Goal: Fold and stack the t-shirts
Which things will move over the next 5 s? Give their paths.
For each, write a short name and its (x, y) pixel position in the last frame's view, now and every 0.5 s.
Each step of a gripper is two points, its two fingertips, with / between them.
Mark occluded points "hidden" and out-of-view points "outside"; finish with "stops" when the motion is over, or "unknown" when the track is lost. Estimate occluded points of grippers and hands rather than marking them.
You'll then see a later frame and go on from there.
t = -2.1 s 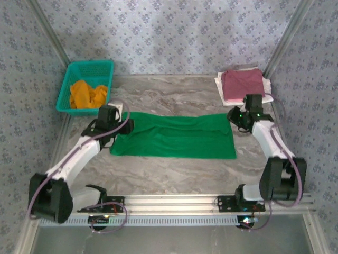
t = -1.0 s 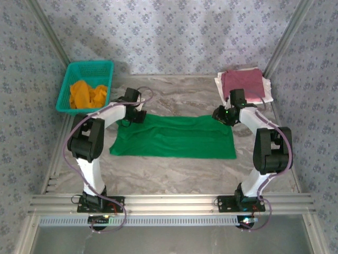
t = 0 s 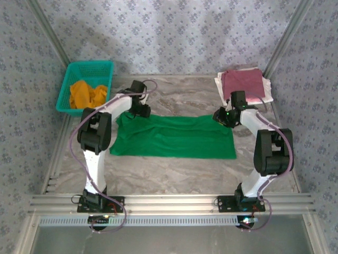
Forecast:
robot's left gripper: (132, 112)/(138, 113) (131, 113)/(138, 113) (133, 114)/(138, 114) (134, 112)/(134, 112) (132, 116)/(132, 116) (127, 100)/(139, 100) (131, 113)/(142, 114) (137, 116)/(137, 116) (135, 115)/(135, 115) (134, 126)/(139, 126) (133, 112)/(141, 111)
robot's right gripper: (215, 118)/(219, 120) (215, 117)/(220, 120) (215, 117)/(220, 120) (216, 117)/(220, 120) (216, 117)/(220, 120) (216, 117)/(220, 119) (215, 117)/(220, 120) (218, 121)/(223, 124) stops

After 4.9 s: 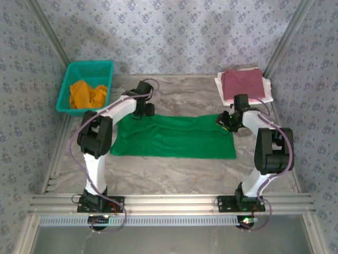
robot's left gripper: (132, 111)/(141, 109) (137, 113)/(137, 113) (136, 112)/(136, 112) (130, 123)/(133, 122) (102, 131)/(109, 127) (104, 132)/(112, 128) (106, 134)/(113, 129) (106, 135)/(113, 130) (104, 135)/(111, 131) (105, 135)/(112, 131) (106, 133)/(114, 130)
robot's right gripper: (218, 122)/(224, 125) (218, 121)/(224, 124) (218, 120)/(224, 124) (204, 115)/(210, 117) (145, 109)/(150, 107) (143, 116)/(148, 114) (143, 118)/(144, 117) (144, 116)/(145, 116) (147, 128)/(147, 127) (151, 134)/(151, 134) (154, 139)/(155, 137)

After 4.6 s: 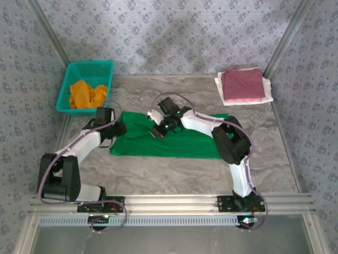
robot's left gripper: (105, 132)/(113, 129) (107, 134)/(115, 131) (112, 131)/(121, 127) (113, 128)/(121, 124) (113, 129)/(122, 125) (113, 130)/(121, 127) (111, 131)/(120, 127) (113, 122)/(122, 119) (124, 131)/(130, 128) (126, 134)/(130, 132) (135, 102)/(138, 100)
robot's right gripper: (152, 133)/(152, 133) (154, 140)/(156, 137) (194, 112)/(201, 113) (232, 122)/(237, 126) (225, 125)/(229, 128) (227, 125)/(227, 125) (231, 124)/(232, 124) (229, 120)/(232, 122) (215, 123)/(215, 123) (219, 131)/(219, 132) (209, 150)/(210, 150)

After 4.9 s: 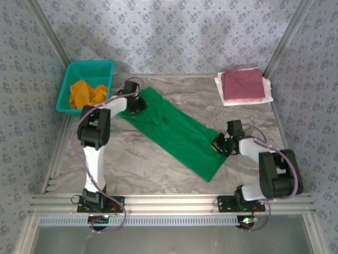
robot's left gripper: (133, 108)/(136, 106) (129, 103)/(133, 101) (131, 115)/(135, 113) (138, 104)/(141, 102) (145, 102)/(150, 100) (119, 119)/(129, 113) (133, 149)/(143, 144) (128, 153)/(138, 148) (123, 164)/(133, 158) (134, 171)/(144, 166) (138, 174)/(147, 170)
robot's right gripper: (213, 145)/(213, 146) (200, 145)/(200, 145) (182, 119)/(183, 120) (185, 126)/(185, 126) (179, 131)/(179, 131) (190, 125)/(194, 126) (202, 147)/(205, 149) (196, 167)/(199, 168) (183, 172)/(186, 172) (195, 156)/(198, 157) (196, 157)/(199, 159)

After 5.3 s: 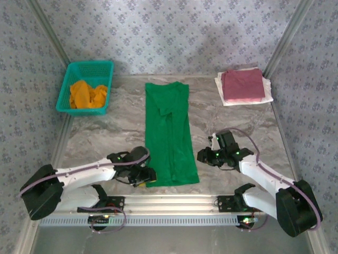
green t-shirt: (169, 135) (169, 135) (169, 135) (169, 135) (169, 135) (169, 135) (169, 135) (168, 135) (168, 136) (168, 133) (169, 127)
robot's left gripper: (139, 176)/(147, 172) (141, 174)/(145, 172) (143, 170)/(143, 170) (142, 172)/(142, 172) (141, 172)/(141, 172) (141, 172)/(141, 172) (141, 172)/(141, 172) (141, 171)/(141, 171) (141, 171)/(141, 171) (140, 175)/(140, 175) (140, 144)/(140, 144)
robot's right gripper: (196, 157)/(199, 158) (195, 171)/(199, 171) (195, 178)/(201, 179) (195, 180)/(201, 181) (194, 180)/(200, 181) (194, 180)/(198, 181) (184, 175)/(187, 176) (186, 175)/(191, 176) (189, 177)/(190, 177) (192, 185)/(192, 185) (190, 150)/(190, 150)

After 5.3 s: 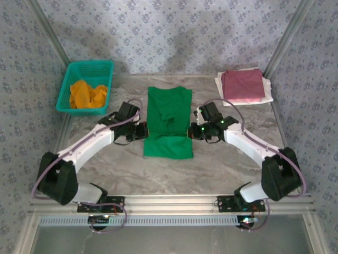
green t-shirt: (169, 123) (169, 122) (169, 120) (168, 120) (169, 122) (171, 129) stops
robot's left gripper: (137, 132)/(137, 132) (140, 121)/(140, 121) (132, 109)/(141, 107) (142, 124)/(145, 123) (144, 137)/(145, 137) (145, 148)/(146, 148) (131, 137)/(139, 132) (134, 157)/(142, 152) (141, 157)/(149, 152) (139, 157)/(147, 153) (144, 153)/(144, 153)
robot's right gripper: (189, 134)/(189, 134) (186, 120)/(186, 120) (185, 108)/(191, 109) (182, 125)/(183, 125) (177, 141)/(177, 141) (184, 150)/(184, 150) (181, 140)/(181, 140) (184, 150)/(184, 150) stops

